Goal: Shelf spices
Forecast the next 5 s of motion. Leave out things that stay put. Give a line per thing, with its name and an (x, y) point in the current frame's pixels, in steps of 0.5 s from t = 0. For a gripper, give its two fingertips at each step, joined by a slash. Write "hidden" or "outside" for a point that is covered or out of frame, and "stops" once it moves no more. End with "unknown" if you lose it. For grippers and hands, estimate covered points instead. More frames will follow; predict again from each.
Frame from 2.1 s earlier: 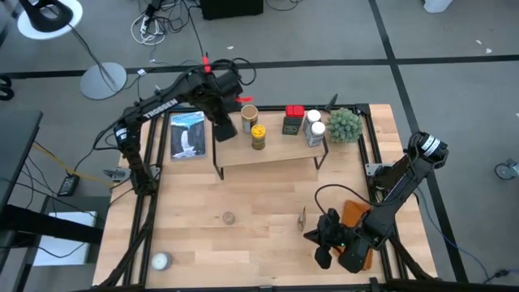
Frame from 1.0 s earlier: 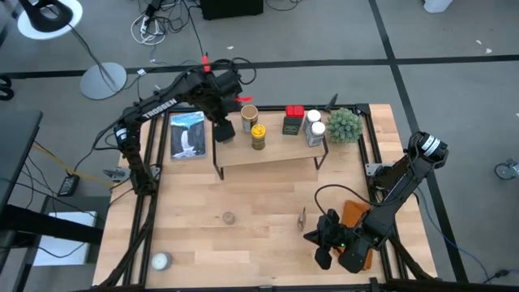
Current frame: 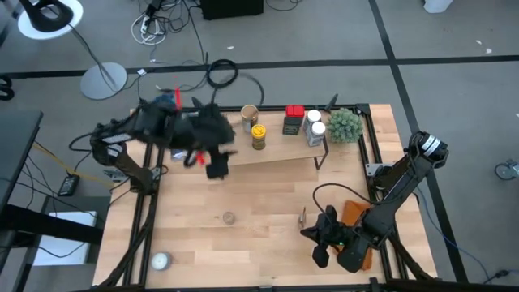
orange seasoning packet: (302, 219) (302, 219) (302, 219) (302, 219) hidden hidden hidden hidden (282, 178) (279, 148) (272, 128)
robot's left gripper: (235, 133)/(238, 149) (269, 190)/(269, 207) (263, 210)/(263, 226) (245, 211)/(242, 226) (238, 207)/(236, 222) (232, 205)/(229, 219) (232, 205)/(229, 219) (232, 205)/(229, 219) (231, 206)/(228, 220) (221, 202)/(215, 214) (221, 202)/(215, 215)
robot's right gripper: (301, 233)/(302, 233) (300, 236)/(300, 236) (296, 232)/(296, 231) (287, 224)/(287, 223) (294, 202)/(293, 201) (310, 210)/(305, 202) (307, 218)/(301, 213) (299, 210)/(299, 210) (289, 177)/(289, 177) (287, 140)/(287, 140) (282, 124)/(282, 124)

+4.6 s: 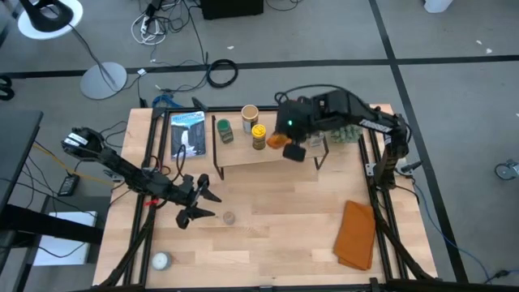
orange seasoning packet: (278, 140) (270, 125) stops
robot's left gripper: (221, 202)/(215, 214) (221, 202)/(215, 215) (221, 202)/(215, 215) (221, 203)/(216, 215) (221, 202)/(215, 215) (222, 200)/(216, 213) (222, 200)/(217, 212) (230, 196)/(225, 208) (233, 206)/(232, 220) (227, 210)/(229, 223) (227, 213)/(229, 225)
robot's right gripper: (287, 134)/(287, 134) (279, 122)/(279, 122) (272, 122)/(273, 122) (271, 119)/(272, 116) (285, 137)/(286, 133) (264, 188)/(264, 185) (246, 207)/(247, 204) (255, 219)/(255, 216) (260, 221)/(261, 217) (262, 228)/(263, 225) (263, 229)/(264, 226)

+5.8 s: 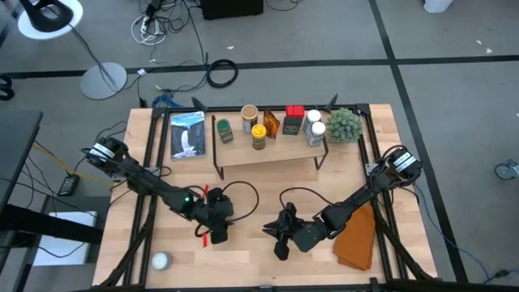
robot's left gripper: (232, 212)/(234, 223) (233, 213)/(234, 223) (238, 198)/(238, 209) (241, 154)/(243, 165) (246, 143)/(248, 153) (249, 141)/(251, 150) (248, 142)/(251, 151) (246, 142)/(249, 152) (248, 134)/(252, 145) (237, 138)/(241, 151) (219, 182)/(218, 196)

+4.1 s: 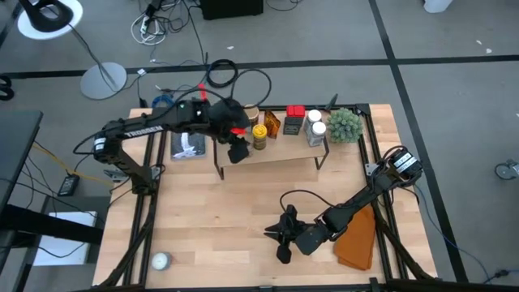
robot's left gripper: (246, 132)/(250, 143) (235, 147)/(239, 160) (215, 179)/(215, 192) (205, 175)/(203, 187) (200, 175)/(196, 188) (203, 167)/(202, 179) (204, 163)/(203, 174) stops
robot's right gripper: (264, 234)/(265, 230) (264, 234)/(264, 230) (263, 234)/(264, 231) (263, 238)/(264, 234) (264, 240)/(264, 236) (263, 241)/(263, 238) (263, 242)/(263, 238) (265, 230)/(264, 226) (300, 206)/(299, 203) (317, 187)/(316, 184) (321, 181)/(320, 178)

